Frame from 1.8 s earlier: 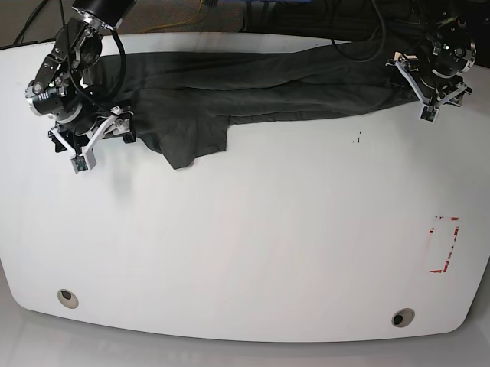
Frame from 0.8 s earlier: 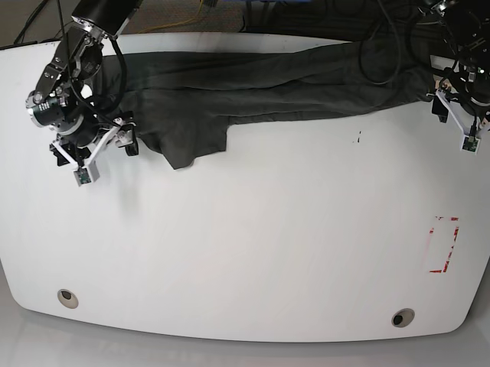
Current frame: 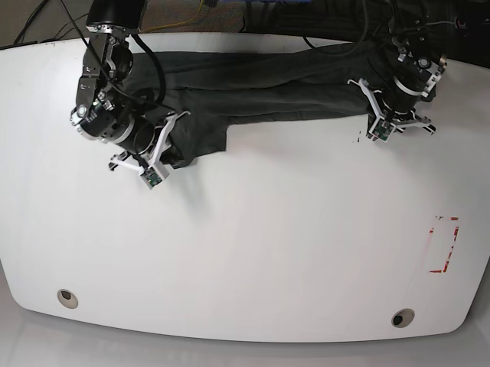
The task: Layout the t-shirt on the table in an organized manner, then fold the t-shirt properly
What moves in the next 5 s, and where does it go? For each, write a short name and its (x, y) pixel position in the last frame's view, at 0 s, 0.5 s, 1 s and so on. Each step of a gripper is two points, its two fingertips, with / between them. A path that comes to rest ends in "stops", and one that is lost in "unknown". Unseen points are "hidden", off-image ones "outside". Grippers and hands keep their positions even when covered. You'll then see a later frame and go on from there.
dark grey t-shirt: (251, 91) (251, 91) (251, 90) (253, 99) (252, 125) (250, 134) stops
robot's left gripper: (374, 139)/(373, 138) (353, 110)/(352, 109) (361, 82)/(360, 81) (364, 96)/(363, 95) (367, 141)/(366, 140) (370, 146)/(368, 145) (372, 136)/(371, 135) (382, 141)/(381, 140) (390, 158)/(368, 141) (394, 184)/(370, 168) (395, 188)/(372, 172)
robot's right gripper: (176, 162)/(175, 163) (195, 125)/(195, 126) (187, 111)/(187, 111) (185, 110)/(185, 111) (184, 132)/(184, 132) (172, 143)/(172, 143) (161, 140)/(156, 144) (163, 169)/(144, 180) (142, 183)/(116, 187) (147, 182)/(124, 182) (182, 171)/(159, 176)

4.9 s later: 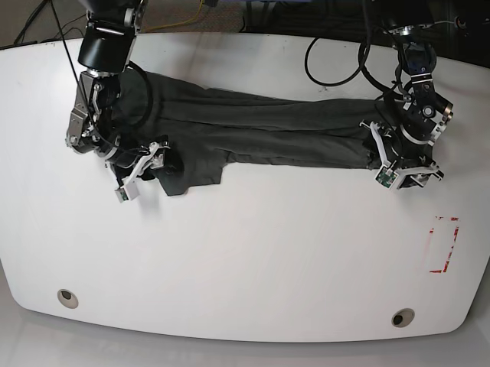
robot's left gripper: (395, 188)/(372, 172) (395, 188)/(372, 172) (395, 188)/(371, 171) (393, 182)/(369, 166) (392, 181)/(369, 165) (393, 180)/(370, 164) (393, 180)/(370, 164) (391, 180)/(368, 164) (378, 183)/(368, 177) (386, 183)/(384, 182) (428, 190)/(422, 188)
robot's right gripper: (178, 171)/(155, 175) (181, 172)/(168, 175) (170, 180)/(169, 181) (184, 179)/(182, 180) (210, 141)/(209, 142) (214, 103)/(206, 120) (213, 98)/(200, 135) (190, 142)/(182, 155) (201, 128)/(201, 128) (202, 122)/(202, 122) (201, 120)/(200, 120)

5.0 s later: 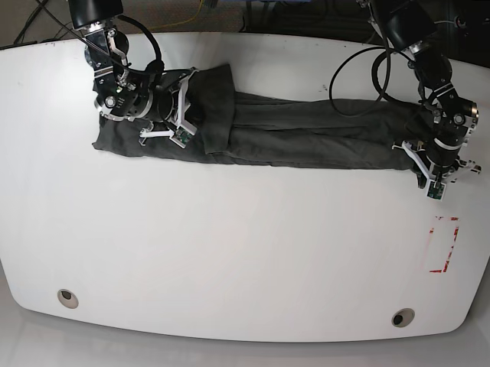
robot's left gripper: (428, 190)/(422, 188) (450, 186)/(416, 180) (441, 171)/(410, 166) (431, 174)/(406, 168) (419, 171)/(417, 171) (427, 175)/(425, 175) (434, 152)/(432, 151) (432, 137)/(430, 136) (427, 115)/(419, 111) (425, 107)/(406, 99) (427, 109)/(404, 99)
robot's right gripper: (201, 120)/(200, 120) (200, 121)/(200, 121) (201, 121)/(201, 121) (201, 121)/(201, 121) (201, 121)/(201, 121) (201, 121)/(201, 121) (202, 121)/(202, 121) (200, 125)/(199, 125) (200, 125)/(199, 125) (199, 126)/(199, 126) (196, 152)/(180, 165)

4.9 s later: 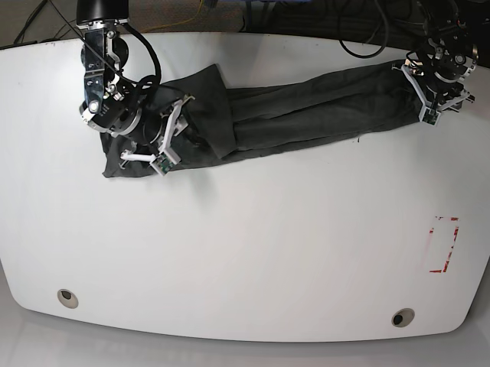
dark grey t-shirt: (251, 117) (251, 117) (251, 118) (249, 120) (248, 121) (249, 122) (251, 123) (248, 127) (245, 131) stops
robot's left gripper: (427, 109)/(404, 99) (427, 109)/(403, 100) (426, 110)/(403, 100) (425, 115)/(402, 106) (416, 113)/(405, 108) (431, 113)/(420, 109) (449, 102)/(438, 98) (449, 89)/(433, 83) (453, 125)/(428, 116) (433, 154)/(407, 143) (393, 149)/(386, 146)
robot's right gripper: (200, 143)/(185, 157) (243, 153)/(227, 167) (271, 139)/(271, 139) (269, 122)/(269, 122) (263, 127)/(263, 127) (263, 128)/(263, 128) (263, 130)/(263, 130) (263, 131)/(263, 131) (261, 143)/(253, 151) (244, 174)/(234, 181) (168, 158)/(167, 158)

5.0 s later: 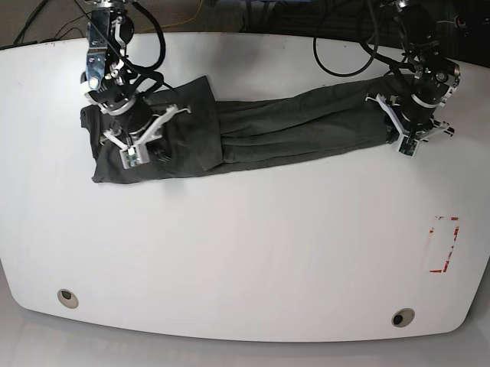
dark grey t-shirt: (245, 131) (245, 131) (245, 131) (244, 131) (240, 130) (234, 124) stops
robot's left gripper: (393, 149)/(386, 146) (355, 140)/(354, 140) (363, 126)/(362, 126) (366, 125)/(364, 124) (359, 133)/(358, 133) (356, 133)/(354, 132) (384, 148)/(365, 137) (431, 164)/(405, 154) (455, 170)/(417, 161) (446, 149)/(413, 142) (432, 133)/(401, 126)
robot's right gripper: (168, 158)/(167, 158) (131, 163)/(131, 163) (133, 157)/(133, 157) (136, 151)/(135, 151) (123, 132)/(123, 132) (119, 123)/(119, 123) (119, 125)/(119, 125) (120, 126)/(119, 126) (119, 129)/(119, 129) stops

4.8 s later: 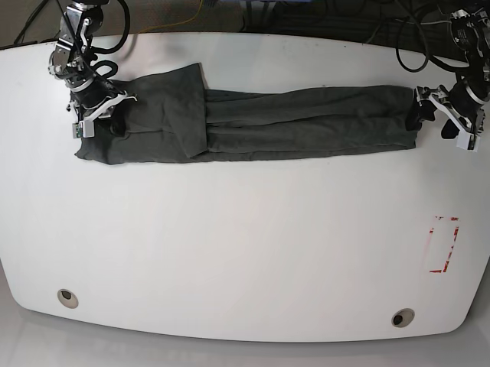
dark grey t-shirt: (234, 122) (234, 122) (234, 122) (234, 122) (234, 121) (234, 122) (227, 126) (213, 126) (204, 126) (196, 125) (191, 125)
robot's left gripper: (442, 140)/(410, 133) (430, 125)/(401, 120) (417, 131)/(387, 123) (406, 133)/(377, 124) (396, 127)/(384, 123) (391, 130)/(389, 129) (370, 145)/(368, 143) (322, 144)/(320, 142) (280, 143)/(278, 141) (253, 143)/(251, 140) (243, 147)/(242, 145)

